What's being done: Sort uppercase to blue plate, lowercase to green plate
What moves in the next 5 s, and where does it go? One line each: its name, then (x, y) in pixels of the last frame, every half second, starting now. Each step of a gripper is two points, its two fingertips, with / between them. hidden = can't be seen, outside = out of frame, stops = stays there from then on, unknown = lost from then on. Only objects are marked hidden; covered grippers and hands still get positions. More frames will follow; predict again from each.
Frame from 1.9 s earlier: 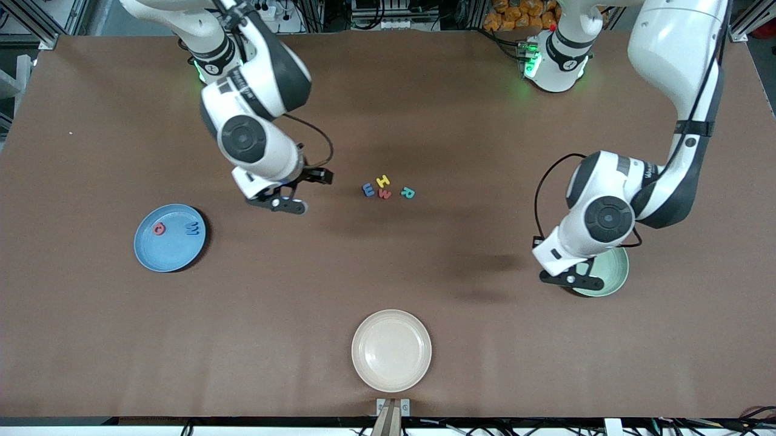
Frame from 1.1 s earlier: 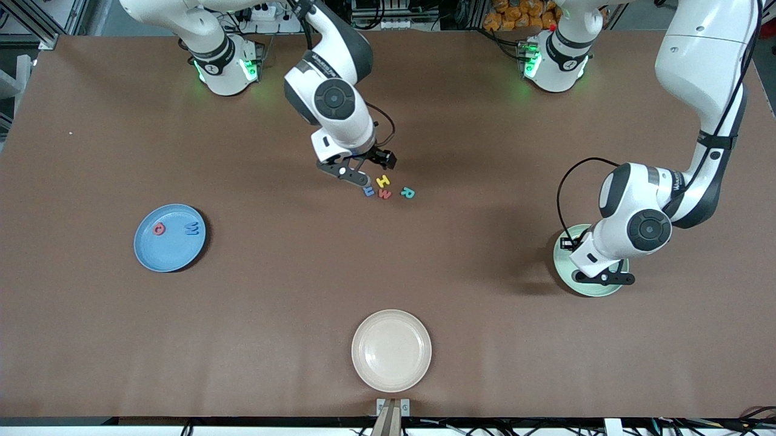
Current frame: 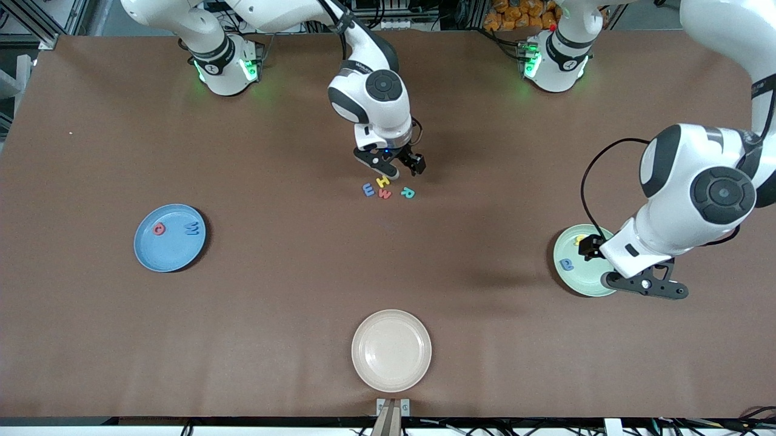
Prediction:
robot's left gripper: (588, 258)/(632, 265) (594, 244)/(641, 251) (600, 242)/(648, 248) (621, 243)/(670, 248) (637, 244)/(687, 247) (640, 245)/(690, 247) (643, 245)/(693, 247) (644, 245)/(694, 247) (640, 245)/(689, 247) (629, 244)/(678, 246) (630, 244)/(679, 246)
robot's right gripper: (388, 159)/(413, 173) (387, 176)/(412, 191) (392, 188)/(417, 204) (393, 191)/(415, 204) (395, 193)/(413, 204) (395, 193)/(413, 203) (398, 193)/(412, 202) (399, 193)/(411, 200) (401, 193)/(411, 199) (400, 197)/(410, 203) (383, 207)/(394, 212)

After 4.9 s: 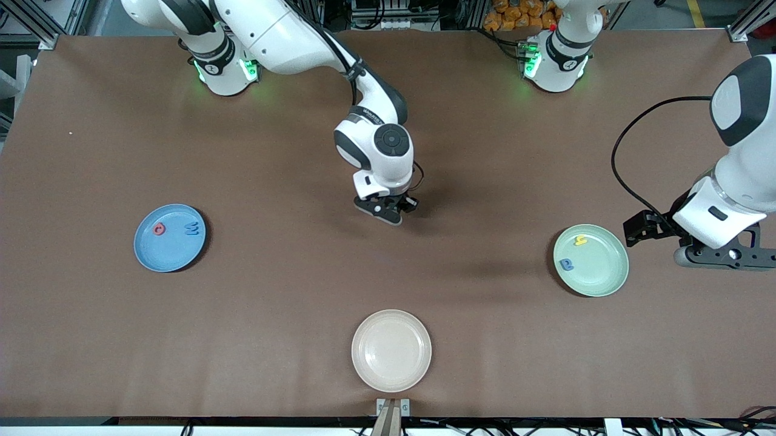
robot's left gripper: (630, 244)/(679, 246) (632, 244)/(682, 246) (615, 239)/(664, 244) (568, 224)/(614, 224) (514, 200)/(559, 197) (471, 182)/(515, 181) (477, 190)/(520, 197) (472, 188)/(515, 199) (429, 175)/(469, 189) (390, 171)/(425, 188) (371, 169)/(402, 184)
robot's right gripper: (387, 206)/(398, 211) (352, 218)/(364, 221) (303, 238)/(316, 238) (249, 258)/(262, 255) (188, 254)/(201, 249) (154, 242)/(166, 236) (167, 226)/(178, 221) (164, 227)/(182, 218) (161, 228)/(181, 219) (154, 234)/(176, 225) (170, 237)/(194, 231)

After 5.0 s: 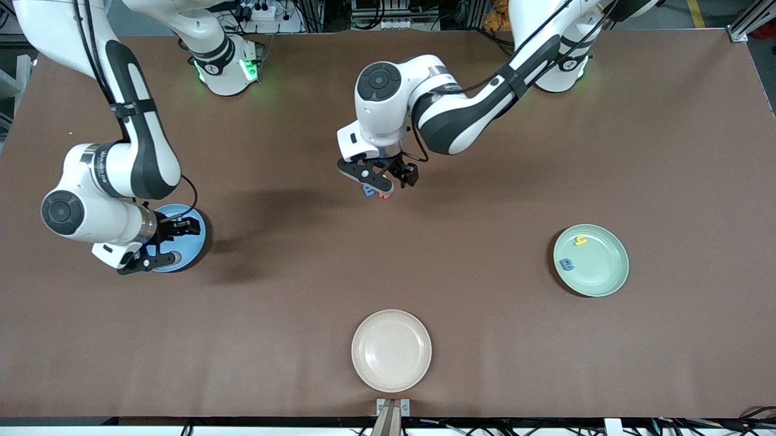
robot's left gripper: (370, 169)/(402, 184) (361, 167)/(388, 184) (352, 165)/(377, 185) (351, 164)/(372, 187) (349, 165)/(368, 188) (357, 171)/(374, 194) (358, 170)/(374, 192) (359, 172)/(373, 192) stops
robot's right gripper: (172, 237)/(196, 231) (186, 235)/(212, 231) stops

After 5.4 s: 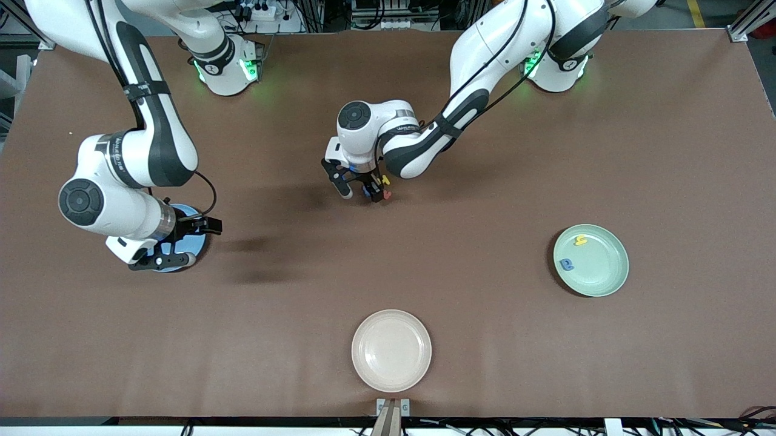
robot's left gripper: (360, 178)/(374, 198) (360, 179)/(373, 197) (360, 182)/(367, 193) (359, 184)/(366, 194) (363, 192)/(373, 200) (431, 210)/(447, 216) (523, 214)/(543, 217) (576, 220)/(595, 221) (615, 224)/(633, 223) (602, 225)/(619, 224) (606, 232)/(622, 231)
robot's right gripper: (183, 235)/(217, 231) (183, 235)/(217, 231) (183, 235)/(217, 231) (183, 235)/(217, 231) (183, 234)/(218, 230) (190, 230)/(224, 226) (219, 211)/(256, 211) (268, 184)/(305, 188) (305, 168)/(340, 175) (336, 162)/(369, 170) (366, 158)/(397, 162)

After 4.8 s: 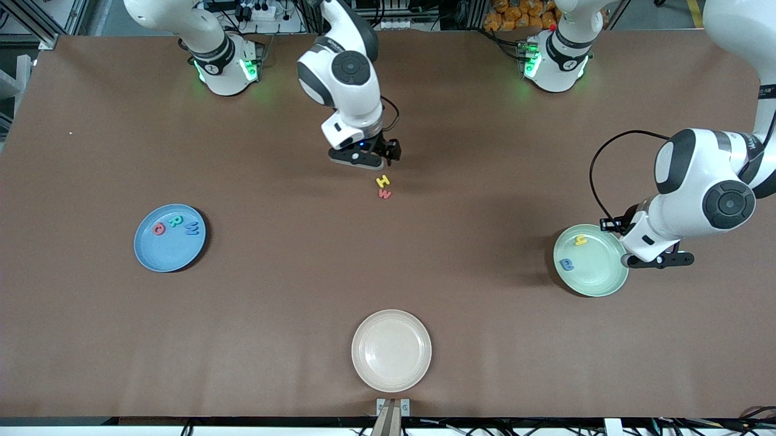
robot's left gripper: (605, 228)/(621, 227) (608, 238)/(625, 237) (612, 247)/(650, 245) (633, 249)/(678, 245) (631, 241)/(678, 238) (634, 237)/(683, 234) (641, 235)/(691, 231) (637, 232)/(687, 229) (633, 232)/(683, 229) stops
robot's right gripper: (356, 157)/(387, 163) (367, 166)/(397, 169) (366, 176)/(396, 179) (365, 179)/(394, 183) (366, 182)/(393, 186) (371, 184)/(391, 187) (374, 185)/(391, 187) (379, 185)/(389, 187) (379, 185)/(389, 187) (377, 182)/(388, 184) (364, 191)/(375, 192)

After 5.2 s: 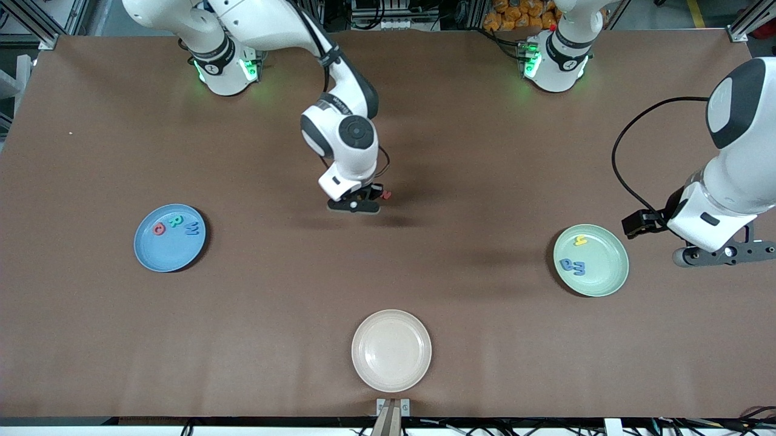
robot's left gripper: (630, 235)/(679, 231) (633, 235)/(681, 230) (635, 234)/(684, 228) (635, 231)/(684, 226) (626, 218)/(674, 216) (571, 206)/(617, 210) (485, 208)/(526, 212) (437, 197)/(474, 199) (409, 191)/(445, 192) (399, 193)/(435, 195) (399, 195)/(434, 199)
robot's right gripper: (350, 201)/(361, 202) (305, 226)/(316, 225) (259, 244)/(271, 242) (219, 248)/(231, 244) (170, 246)/(182, 241) (158, 251)/(169, 245) (165, 254)/(175, 249) (163, 254)/(176, 247) (156, 257)/(179, 245) (159, 251)/(183, 241) (142, 240)/(173, 232)

